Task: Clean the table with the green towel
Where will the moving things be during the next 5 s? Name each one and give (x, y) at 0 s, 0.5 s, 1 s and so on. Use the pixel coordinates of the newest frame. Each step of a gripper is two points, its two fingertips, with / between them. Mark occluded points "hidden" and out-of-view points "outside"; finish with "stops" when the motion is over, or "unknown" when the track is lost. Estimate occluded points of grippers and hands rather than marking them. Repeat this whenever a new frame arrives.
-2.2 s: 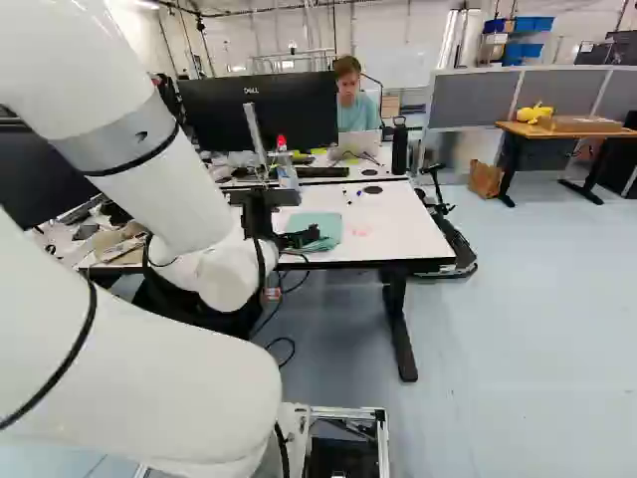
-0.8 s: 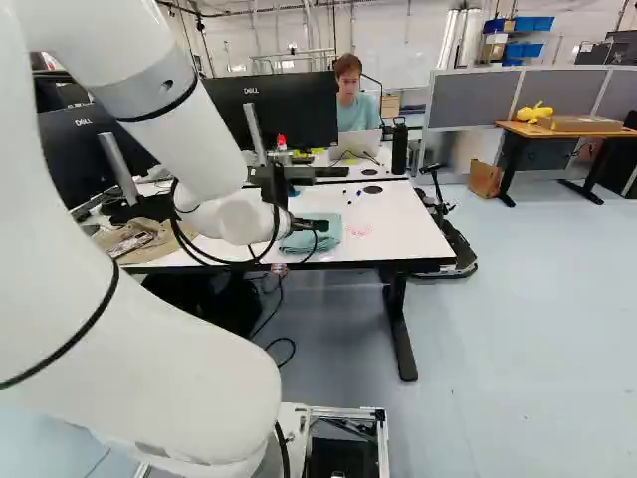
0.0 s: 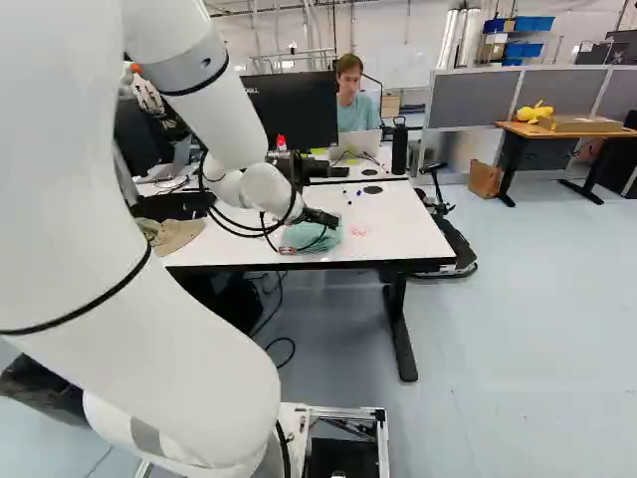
green towel: (312, 232) (312, 232) (312, 232) (312, 232) (311, 231) (307, 227) (297, 221) (285, 218) (271, 217) (259, 218) (250, 220)
robot's right gripper: (296, 225)/(335, 229) (299, 221)/(337, 225) (299, 227)/(337, 231) (313, 230)/(326, 231) (318, 229)/(321, 229) (312, 217)/(315, 218) (298, 206)/(301, 206) (283, 206)/(286, 206) (270, 206)/(273, 206) (256, 206)/(259, 206) (244, 209)/(247, 208)

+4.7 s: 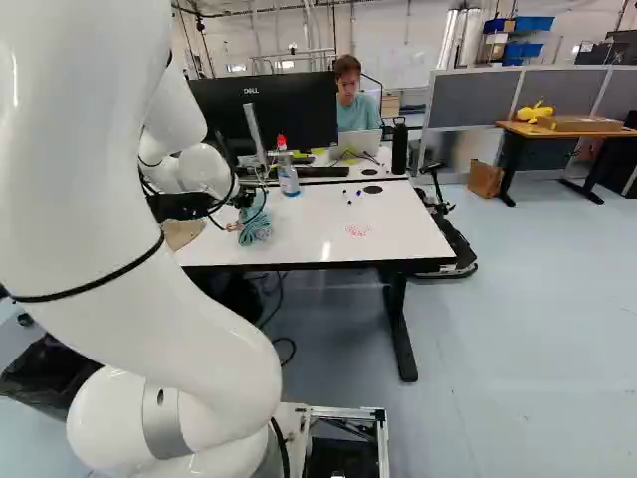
green towel: (254, 219) (247, 221) (249, 229) (249, 231) (250, 233) (251, 234) (259, 234) (267, 234) (270, 228) (263, 225) (253, 229)
robot's right gripper: (249, 207)/(253, 206) (244, 209)/(247, 208) (246, 217)/(249, 216) (247, 222)/(250, 222) (247, 231)/(251, 231) (251, 234)/(255, 234) (263, 237)/(267, 237) (274, 231)/(277, 231) (276, 223)/(279, 223) (266, 221)/(269, 221) (253, 226)/(256, 226)

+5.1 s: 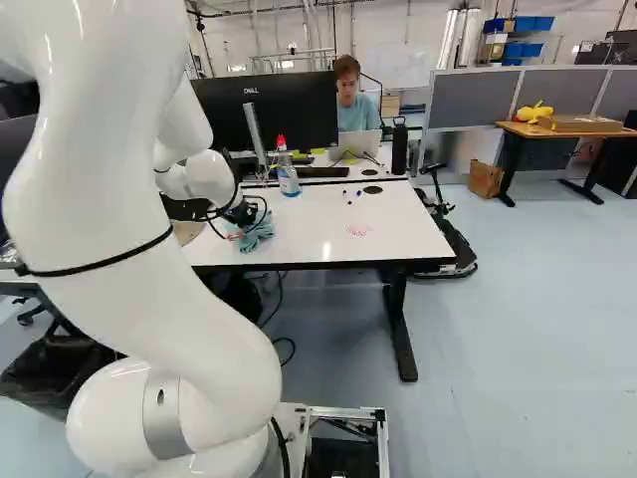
green towel: (251, 230) (247, 238) (251, 242) (263, 239) (271, 232) (271, 227) (263, 224) (249, 228) (238, 235) (236, 241) (237, 245)
robot's right gripper: (252, 228)/(255, 227) (247, 236)/(251, 235) (258, 238)/(261, 238) (274, 234)/(277, 234) (280, 226)/(284, 226) (278, 220)/(281, 220) (265, 220)/(268, 219) (251, 225)/(254, 225) (241, 232)/(244, 232) (241, 240)/(245, 240) (243, 237)/(247, 237)

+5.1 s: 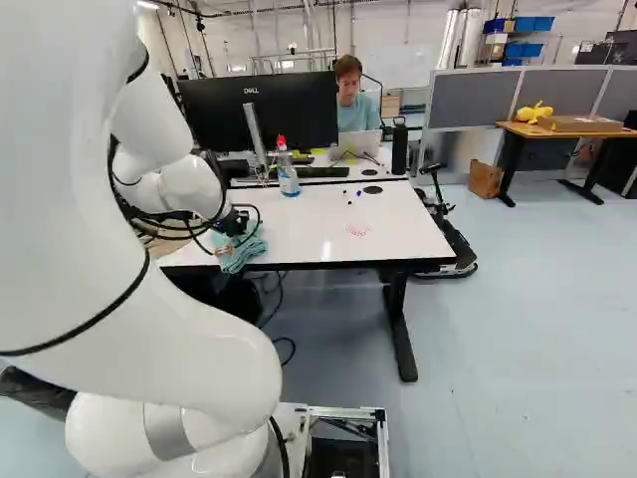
green towel: (238, 246) (239, 242) (234, 243) (230, 245) (230, 244) (236, 238) (242, 232) (252, 226) (255, 228) (256, 231) (258, 233)
robot's right gripper: (243, 235)/(246, 235) (240, 226)/(244, 226) (229, 231)/(233, 230) (222, 235)/(225, 234) (222, 235)/(225, 234) (223, 228)/(227, 227) (240, 219)/(244, 219) (250, 212)/(254, 211) (253, 215)/(256, 214) (257, 221)/(260, 221) (258, 225)/(261, 225)

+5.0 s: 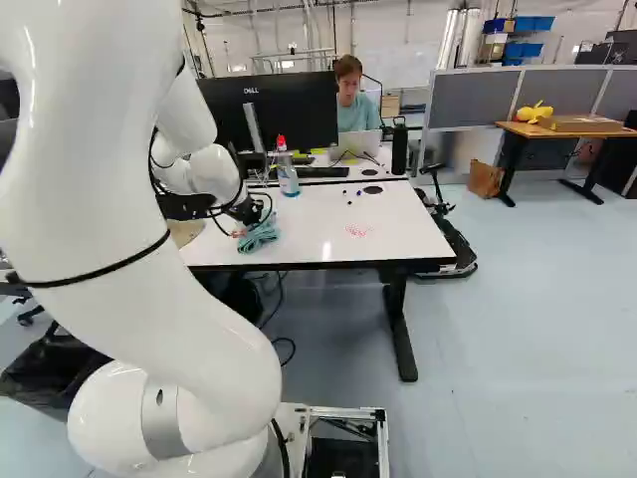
green towel: (258, 233) (258, 234) (259, 231) (260, 225) (260, 221) (253, 225) (256, 230) (264, 228) (270, 224) (266, 223) (257, 226)
robot's right gripper: (258, 225)/(261, 225) (258, 234)/(261, 234) (263, 229)/(266, 229) (268, 221)/(271, 221) (258, 219)/(261, 219) (250, 225)/(253, 225) (256, 230)/(259, 229) (270, 228)/(273, 228) (274, 221)/(277, 221) (262, 220)/(265, 219) (254, 226)/(257, 226)

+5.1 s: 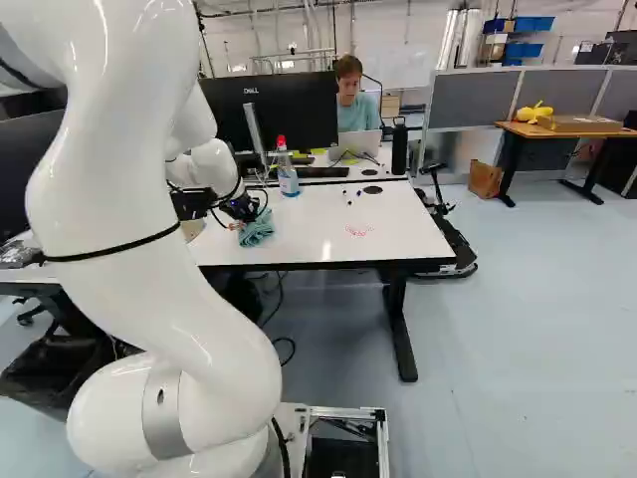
green towel: (256, 227) (254, 226) (253, 222) (249, 229) (251, 236) (253, 244) (256, 243) (262, 228) (274, 215) (291, 212) (303, 210)
robot's right gripper: (254, 226)/(257, 226) (252, 218)/(255, 218) (249, 211)/(253, 211) (245, 218)/(249, 217) (247, 226)/(250, 225) (252, 233)/(256, 233) (252, 233)/(256, 233) (259, 215)/(263, 215) (273, 204)/(276, 203) (290, 200)/(293, 200) (306, 198)/(309, 198)

